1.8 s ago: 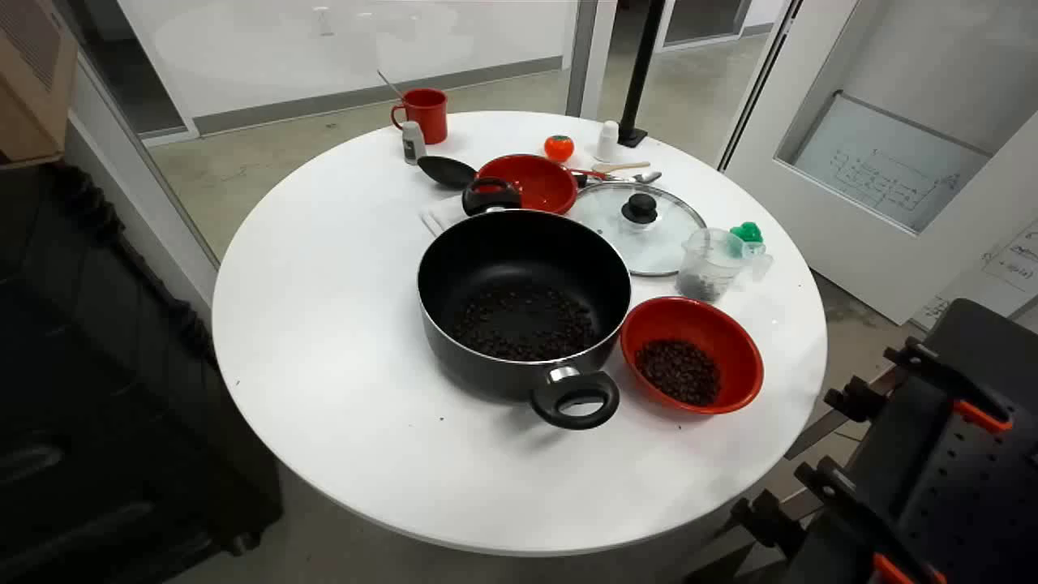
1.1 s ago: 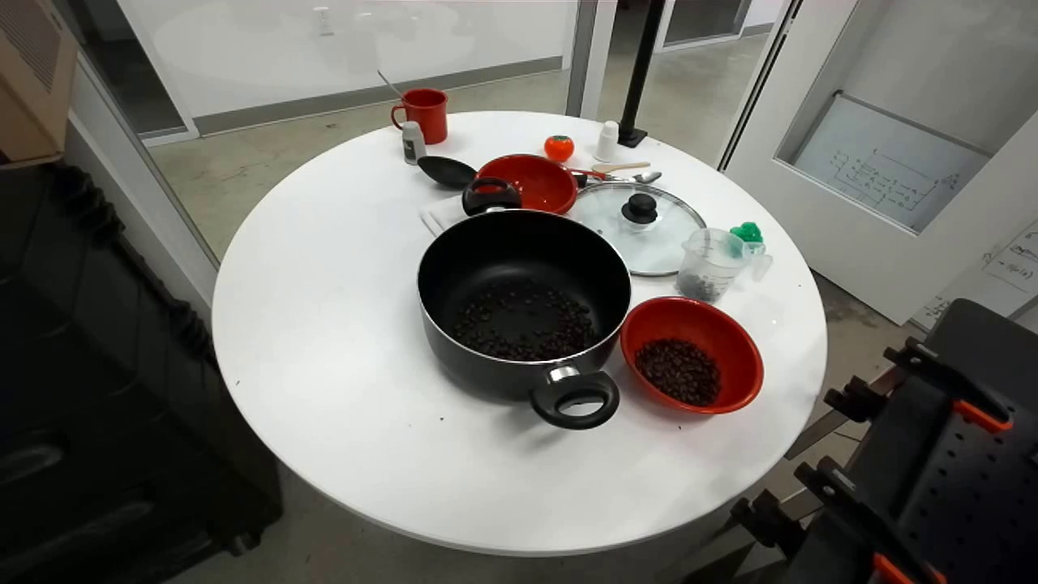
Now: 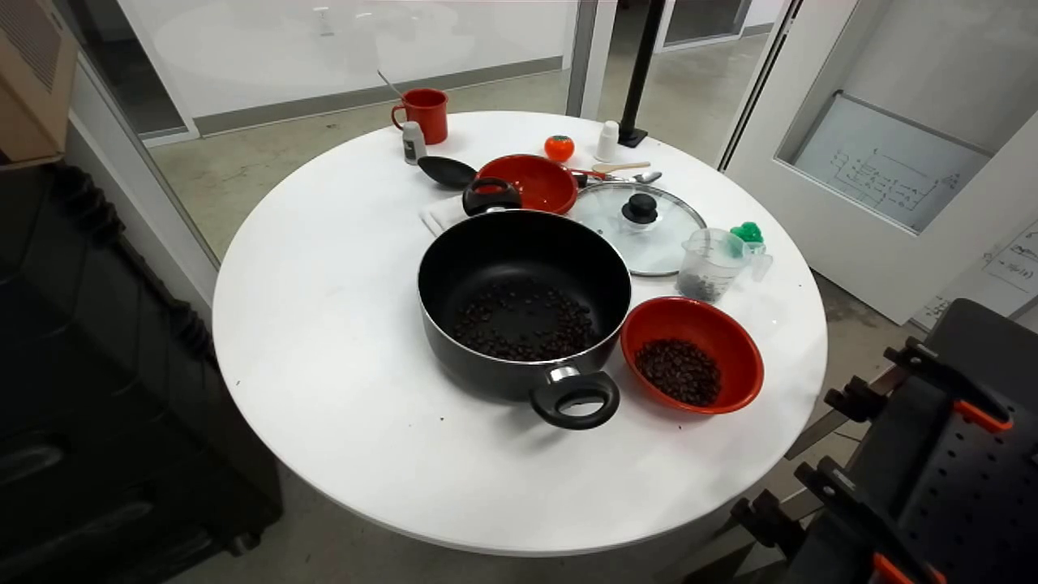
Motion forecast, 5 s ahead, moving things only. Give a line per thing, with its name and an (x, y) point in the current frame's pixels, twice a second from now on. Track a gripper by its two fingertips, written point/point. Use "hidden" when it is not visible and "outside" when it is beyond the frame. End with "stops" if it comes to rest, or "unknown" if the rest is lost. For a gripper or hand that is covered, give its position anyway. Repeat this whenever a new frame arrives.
gripper: outside outside (845, 37)/(912, 63) (822, 102)/(863, 134) (795, 139)/(831, 184) (796, 154)/(820, 202) (793, 158)/(815, 206) (778, 166)/(792, 213) (770, 187)/(779, 232) (756, 205)/(771, 248) (752, 216)/(777, 256)

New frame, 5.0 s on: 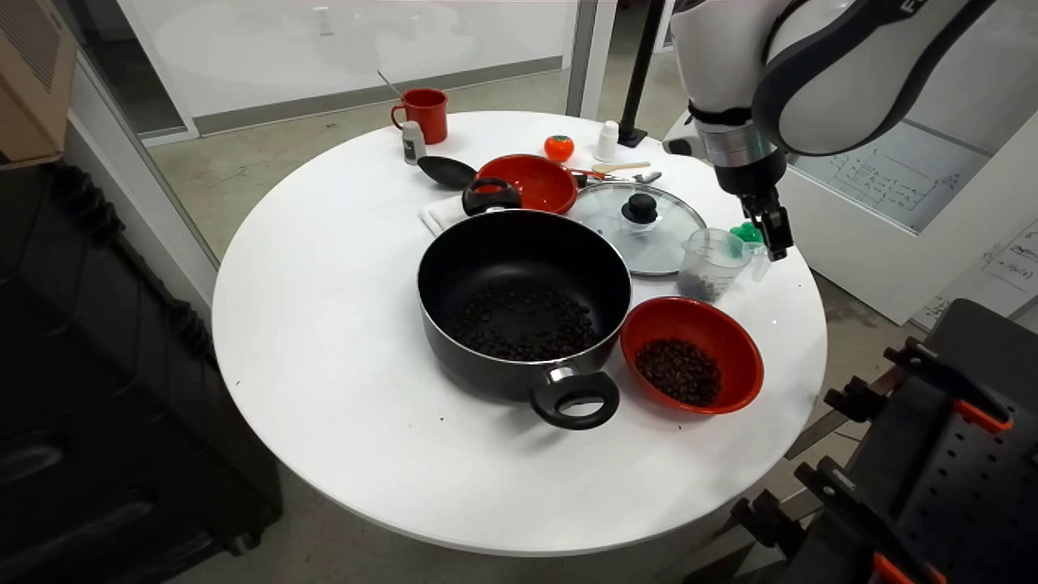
clear plastic measuring cup: (714, 264) (714, 264) (714, 264) (714, 264) (714, 264) (713, 264) (702, 253) (684, 227) (652, 211) (626, 181) (609, 200)
gripper: (752, 216)/(777, 256) (758, 231)/(784, 267) (768, 248)/(778, 263) (758, 238)/(781, 270) (754, 237)/(782, 274) (762, 254)/(774, 270) (756, 256)/(764, 267) (744, 219)/(751, 231) (711, 210)/(718, 222) (688, 182)/(695, 197) (683, 172)/(690, 194)

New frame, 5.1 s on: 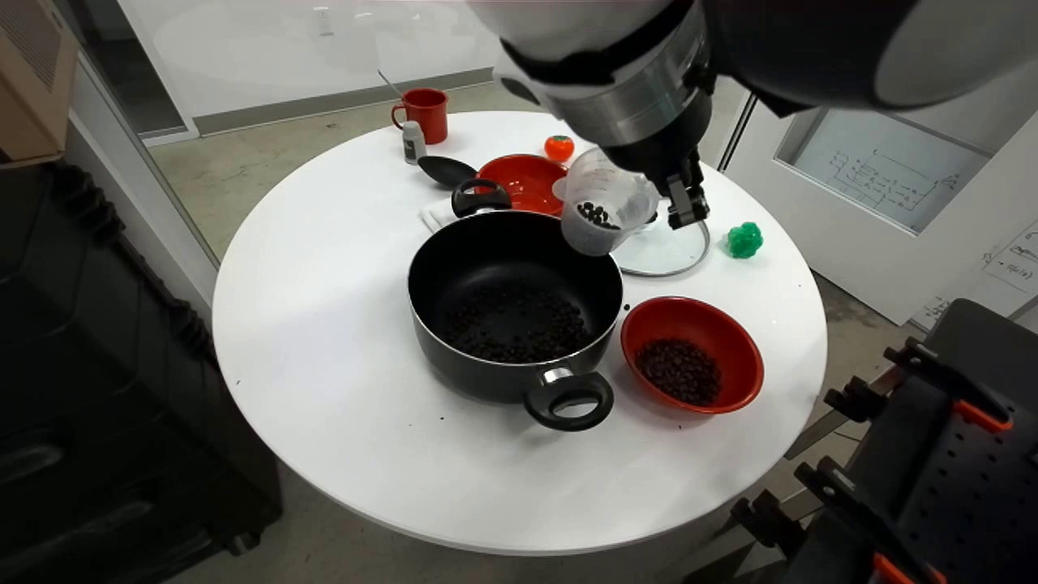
clear plastic measuring cup: (607, 203) (597, 218) (587, 233) hidden hidden hidden hidden hidden (581, 40) (562, 50) (568, 81)
gripper: (683, 181)/(690, 203) (671, 208)/(678, 230) (668, 210)/(674, 233) (637, 207)/(639, 232) (653, 181)/(654, 208) (643, 135)/(647, 164) (634, 95)/(641, 125) (642, 39)/(650, 72) outside/(653, 24) outside/(650, 15) (640, 7)/(653, 40)

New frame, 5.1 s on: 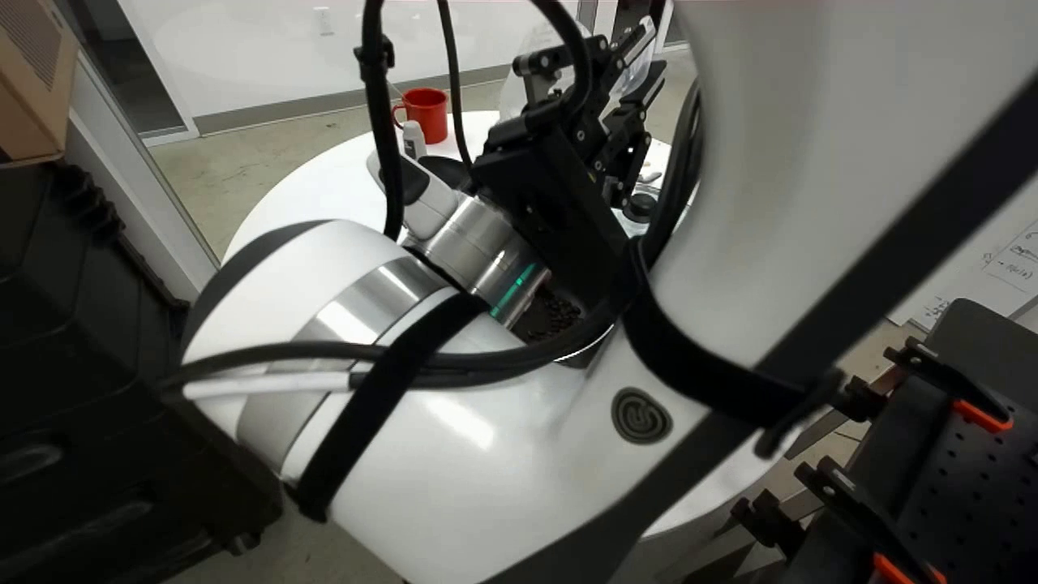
clear plastic measuring cup: (574, 97) hidden hidden (581, 135) (621, 91) (685, 51) (695, 87) (705, 123) (715, 156) (715, 170) (715, 181)
gripper: (642, 32)/(653, 63) (633, 138)/(639, 164) (636, 176)/(636, 201) (655, 142)/(647, 165) (680, 120)/(666, 136) (739, 79)/(722, 90) (750, 99)/(735, 105) (743, 149)/(730, 154) (756, 179)/(744, 183) (758, 196)/(746, 200) (752, 189)/(727, 197)

